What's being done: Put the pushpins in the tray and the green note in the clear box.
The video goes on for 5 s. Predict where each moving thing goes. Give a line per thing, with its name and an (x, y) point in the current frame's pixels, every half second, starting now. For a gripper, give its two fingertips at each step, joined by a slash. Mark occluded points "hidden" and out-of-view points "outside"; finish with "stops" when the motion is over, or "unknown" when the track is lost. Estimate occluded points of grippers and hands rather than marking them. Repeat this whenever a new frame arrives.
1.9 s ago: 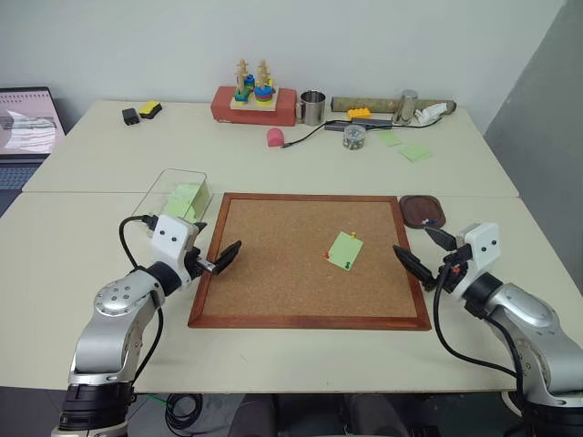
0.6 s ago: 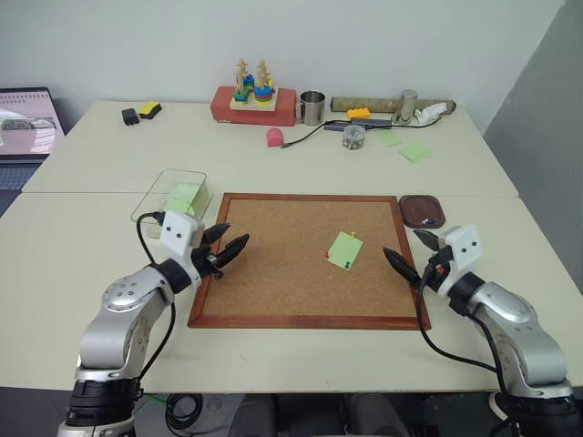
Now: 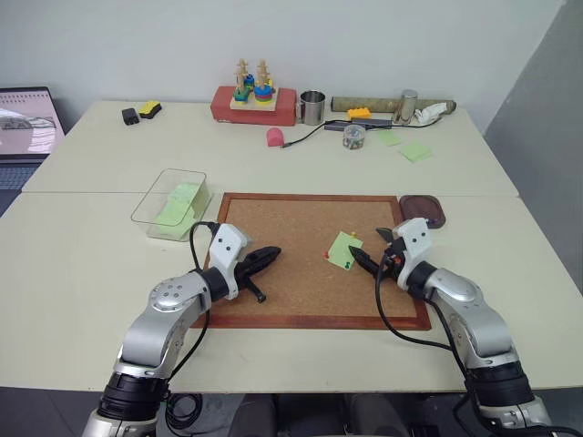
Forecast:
yellow pushpin: (353, 235) (353, 235) (353, 235) hidden hidden hidden hidden hidden hidden (414, 201) (414, 201)
left gripper: (278, 248)/(281, 249) (281, 260)/(284, 262) stops
right gripper: (349, 246)/(375, 229) (337, 243)/(363, 226) (338, 237)/(355, 226) (345, 231)/(349, 228) (348, 226)/(352, 223) (351, 221)/(355, 218) (394, 199)/(397, 196) (415, 198)/(418, 196) (412, 198)/(426, 195) (406, 204)/(427, 192) (371, 250)/(388, 224)

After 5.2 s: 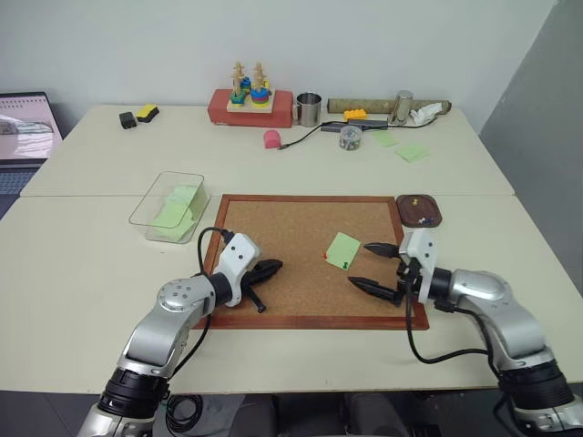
green pushpin: (345, 265) (345, 265) (344, 266) hidden hidden hidden hidden hidden (424, 200) stops
right gripper: (348, 278)/(363, 246) (335, 276)/(344, 255) (344, 260)/(350, 248) (369, 230)/(374, 223) (395, 201)/(398, 197) (413, 192)/(419, 189) (412, 202)/(424, 198) (380, 204)/(402, 186) (323, 263)/(337, 235) (312, 265)/(323, 246) (318, 254)/(320, 250)

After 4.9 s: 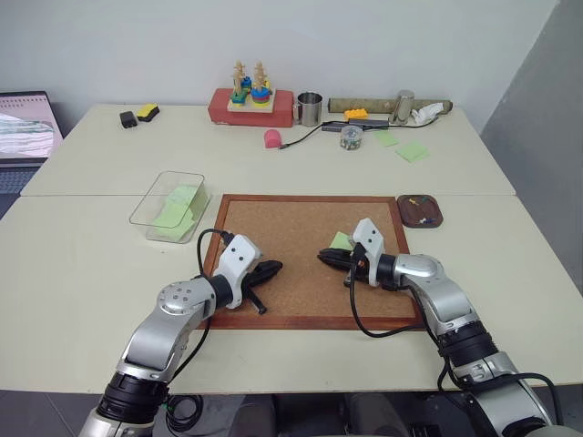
green paper note: (342, 250) (347, 241) (353, 232) (350, 236) (342, 243) (338, 247) (338, 256) (331, 274) (336, 202) (332, 196) (321, 205)
left gripper: (280, 262)/(282, 264) (280, 262)/(282, 264) (280, 262)/(282, 264) (292, 253)/(300, 258) (306, 242)/(321, 250) (319, 233)/(337, 241) (326, 229)/(335, 233) (317, 209)/(320, 210) (302, 181)/(304, 183) (309, 196)/(313, 198) (332, 205)/(339, 206)
right gripper: (317, 257)/(320, 252) (320, 245)/(322, 241) (323, 234)/(325, 230) (324, 250)/(326, 247) (320, 267)/(321, 264) (317, 277)/(318, 273) (317, 272)/(318, 268) (320, 259)/(321, 256) (341, 175)/(342, 171) (338, 166)/(340, 162) (322, 172)/(323, 168)

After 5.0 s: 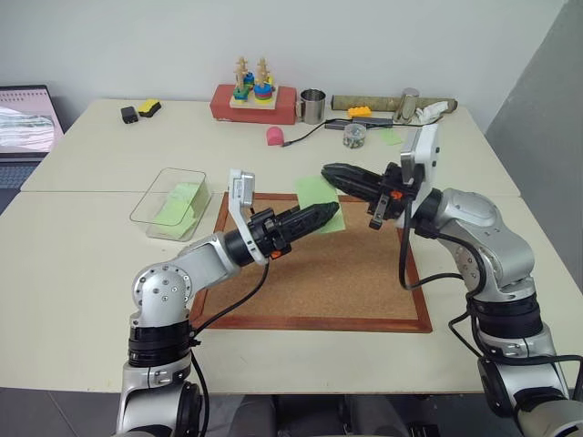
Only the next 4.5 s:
green paper note: (321, 205) (321, 206) (318, 206) (328, 212) (339, 219) (346, 224) (344, 223) (268, 177) (150, 179) (177, 202)
left gripper: (332, 205)/(339, 206) (329, 201)/(332, 202) (323, 202)/(326, 203) (332, 211)/(335, 211) (342, 219)/(344, 220) (348, 225)/(350, 226) (346, 224)/(348, 225) (273, 174)/(276, 175) (153, 179)/(156, 179) (144, 186)/(169, 179)
right gripper: (322, 172)/(323, 168) (322, 172)/(323, 168) (320, 173)/(322, 169) (360, 184)/(362, 181) (400, 195)/(403, 193) (417, 203)/(428, 197) (409, 200)/(433, 193) (368, 195)/(395, 170) (295, 214)/(315, 172) (301, 217)/(321, 178)

